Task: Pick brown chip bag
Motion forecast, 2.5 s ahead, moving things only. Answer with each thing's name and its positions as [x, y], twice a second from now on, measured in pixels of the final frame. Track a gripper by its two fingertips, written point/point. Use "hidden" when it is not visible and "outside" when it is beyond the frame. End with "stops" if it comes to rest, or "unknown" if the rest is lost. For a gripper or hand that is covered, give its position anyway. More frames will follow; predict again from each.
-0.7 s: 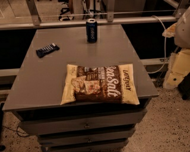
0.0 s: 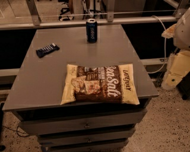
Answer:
brown chip bag: [100, 84] [100, 84] [100, 84] [99, 85] [97, 84] [97, 77]
robot gripper: [166, 88]/[162, 35] [139, 97]/[139, 52] [113, 106]/[116, 66] [104, 101]/[107, 72] [100, 95]/[103, 75] [102, 80]/[104, 65]

